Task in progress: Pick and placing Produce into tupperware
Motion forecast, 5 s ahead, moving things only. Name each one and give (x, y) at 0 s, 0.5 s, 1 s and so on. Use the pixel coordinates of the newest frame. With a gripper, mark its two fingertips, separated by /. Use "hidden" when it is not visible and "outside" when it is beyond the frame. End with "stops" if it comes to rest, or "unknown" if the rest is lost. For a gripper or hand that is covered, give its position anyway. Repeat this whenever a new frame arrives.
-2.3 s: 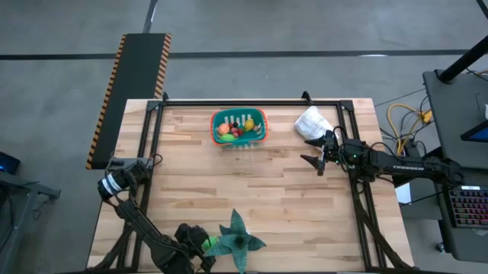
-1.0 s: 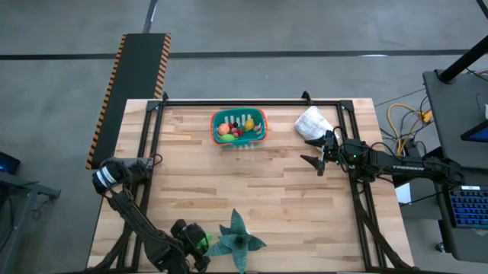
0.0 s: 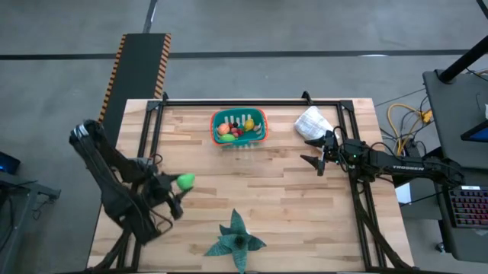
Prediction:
green toy fruit: (185, 181) (183, 151) (192, 140) (211, 126) (227, 116) (237, 119) (236, 124) (236, 128) (236, 130) (239, 137) (248, 138)
robot's left gripper: (185, 177)/(191, 187) (182, 145)/(189, 154) (190, 134)/(196, 143) (209, 120)/(213, 129) (226, 111)/(230, 118) (235, 115)/(238, 123) (234, 122)/(236, 129) (234, 128)/(236, 135) (234, 129)/(237, 137) (233, 130)/(237, 138) (240, 124)/(243, 136)

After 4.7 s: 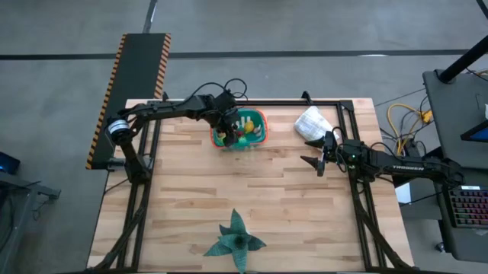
green toy fruit: (242, 141) (252, 136) stops
robot's left gripper: (233, 130)/(237, 139) (256, 119)/(254, 133) (240, 145)/(240, 153) (188, 156)/(188, 157) (181, 145)/(181, 145) (179, 155)/(179, 155) (188, 159)/(188, 159) (192, 158)/(192, 158) stops
robot's right gripper: (300, 156)/(304, 144) (300, 155)/(304, 142) (301, 152)/(304, 138) (303, 146)/(306, 133) (304, 144)/(308, 131) (304, 144)/(308, 130) (303, 145)/(307, 131) (303, 148)/(306, 134) (302, 160)/(302, 156) (302, 166)/(302, 166) (306, 163)/(306, 163)

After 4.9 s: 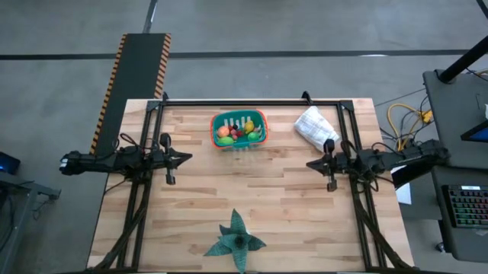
robot's left gripper: (192, 155)/(192, 155) (192, 156)/(192, 156) (192, 160)/(192, 160) (192, 164)/(192, 164) stops
robot's right gripper: (306, 165)/(306, 165) (312, 154)/(312, 154) (308, 160)/(308, 160) stops

